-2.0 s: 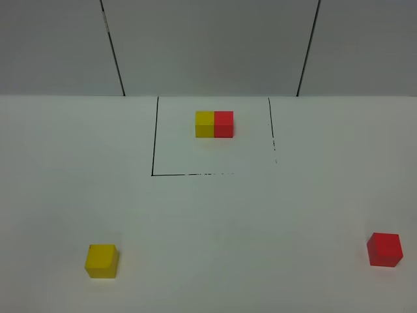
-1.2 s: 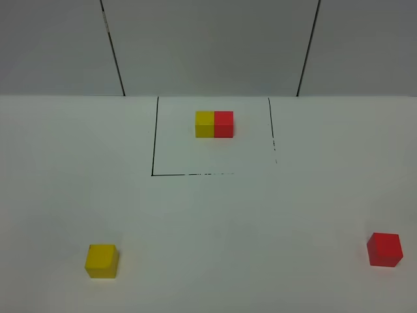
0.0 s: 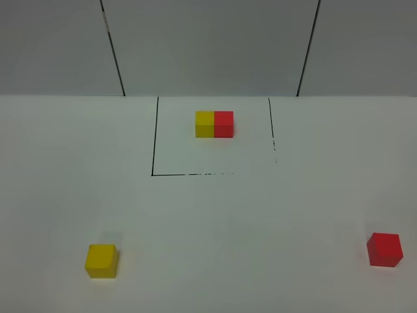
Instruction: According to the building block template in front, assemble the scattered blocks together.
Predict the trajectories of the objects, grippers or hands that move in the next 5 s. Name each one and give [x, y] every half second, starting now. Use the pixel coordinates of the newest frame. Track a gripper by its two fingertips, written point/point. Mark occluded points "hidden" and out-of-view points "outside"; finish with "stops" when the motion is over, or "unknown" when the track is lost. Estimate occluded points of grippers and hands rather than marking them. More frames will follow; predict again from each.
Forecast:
yellow cube: [102, 261] [102, 261] [102, 261] [102, 261] [102, 261] [102, 261] [102, 261] [102, 261] [104, 255] [108, 240] hidden
left gripper: outside [29, 233]/[52, 236] [73, 248]/[98, 252] [59, 255]/[118, 255] [59, 256]/[118, 256] [70, 263]/[125, 262] [78, 269]/[131, 267] [79, 271]/[126, 270] [84, 268]/[121, 269] [93, 250]/[124, 254] [126, 194]/[137, 209]

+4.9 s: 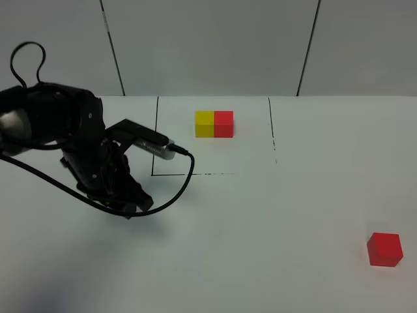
yellow cube: hidden hidden [180, 150] [202, 172] [223, 195] [238, 210] [242, 212] [246, 214] stops
left gripper: [119, 203]/[131, 216] [148, 166]/[156, 186] [174, 152]/[179, 176] [197, 174]/[199, 197] [219, 196]/[218, 218] [235, 208]/[233, 232] [240, 204]/[239, 232] [245, 200]/[245, 233] [206, 167]/[213, 191] [85, 142]/[119, 154] outside

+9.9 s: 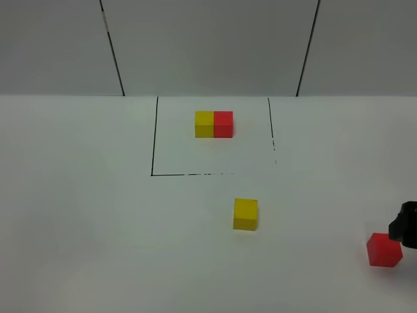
red cube: [384, 250] [384, 250] [384, 250] [384, 250] [392, 251] [363, 237] [334, 223] [307, 212] [285, 217] [277, 218] [272, 217]
right gripper: [390, 234]/[410, 244] [360, 250]/[416, 251] [354, 256]/[412, 254] [360, 258]/[416, 259] [376, 260]/[410, 261] [355, 252]/[376, 243] [334, 244]/[341, 226] [312, 238]/[309, 212] [289, 239]/[287, 215] [280, 241]/[279, 216] [275, 242]/[275, 215]

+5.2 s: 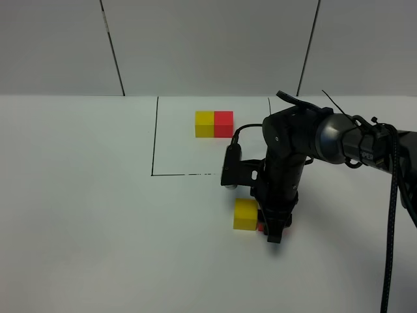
right gripper: [274, 241]/[273, 215] [275, 243]/[273, 216] [274, 245]/[272, 218] [262, 248]/[264, 206] [278, 177]/[291, 170] [382, 160]/[401, 153] outside outside outside outside outside

